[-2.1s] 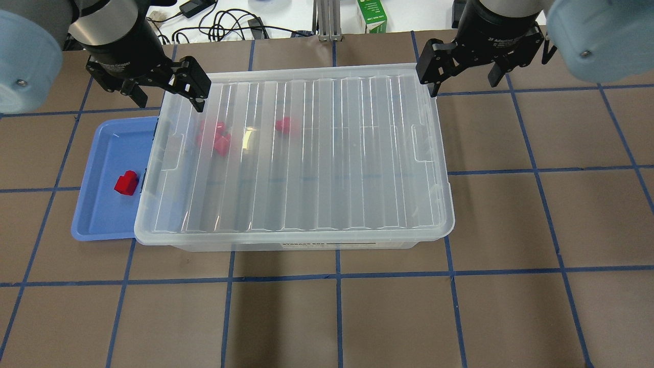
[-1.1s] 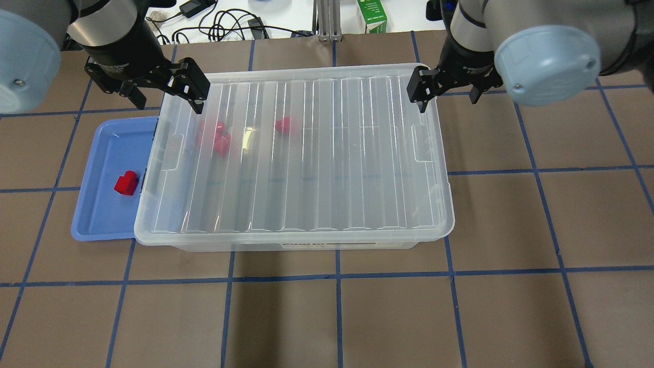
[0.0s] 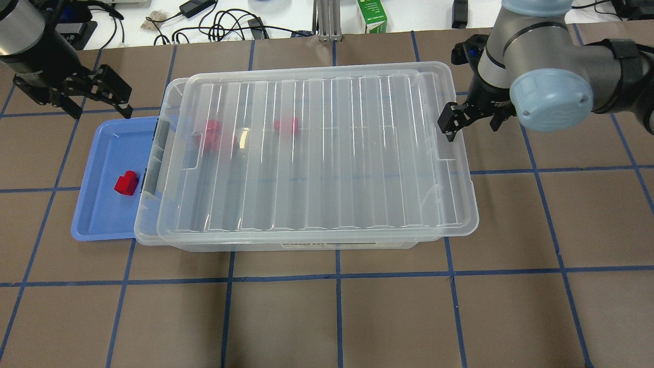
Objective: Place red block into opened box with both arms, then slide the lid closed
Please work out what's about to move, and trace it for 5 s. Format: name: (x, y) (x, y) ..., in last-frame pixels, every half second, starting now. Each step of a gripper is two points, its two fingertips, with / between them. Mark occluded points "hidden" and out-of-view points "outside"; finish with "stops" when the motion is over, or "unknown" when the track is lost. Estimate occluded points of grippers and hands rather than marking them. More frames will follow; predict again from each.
clear plastic lid: (318, 152) (360, 150) (388, 148) (393, 148) (399, 147) stops
red block: (126, 183) (126, 183) (126, 183) (126, 183) (126, 183) (115, 170) (95, 145) (142, 135) (181, 156) (207, 182) (215, 192)
robot's left gripper: (84, 115)/(131, 114) (65, 129)/(103, 132) (80, 155)/(112, 162) (100, 176)/(129, 182) (109, 181)/(134, 185) (117, 182)/(128, 184) (90, 150)/(103, 151) (134, 129)/(150, 130) (193, 163)/(207, 164) (207, 183)/(220, 184) (211, 191)/(224, 192)
robot's right gripper: (451, 139)/(491, 130) (493, 130)/(534, 120) (520, 128)/(561, 119) (534, 129)/(575, 119) (536, 124)/(578, 114) (535, 93)/(586, 84) (473, 85)/(530, 81) (449, 91)/(505, 88) stops

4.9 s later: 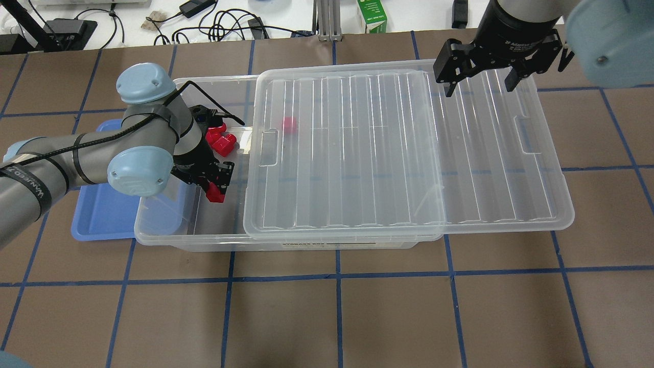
clear plastic lid: (402, 147) (402, 147) (402, 147) (402, 147) (402, 147) (402, 147) (397, 147) (382, 148) (346, 151) (318, 152) (304, 153)
red block: (215, 191) (219, 196) (225, 200) stops
robot's left gripper: (210, 190)/(223, 191) (210, 195)/(224, 195) (188, 178)/(224, 179) (153, 132)/(198, 133) (128, 113)/(179, 114) (133, 116)/(185, 119) (122, 110)/(176, 113) stops
robot's right gripper: (449, 93)/(505, 89) (449, 93)/(505, 89) (449, 93)/(505, 90) (450, 93)/(506, 89) (511, 94)/(563, 85) (576, 128)/(621, 119) (560, 142)/(603, 134) (534, 140)/(577, 137) (490, 139)/(534, 136) (461, 143)/(504, 139) (453, 140)/(496, 134)

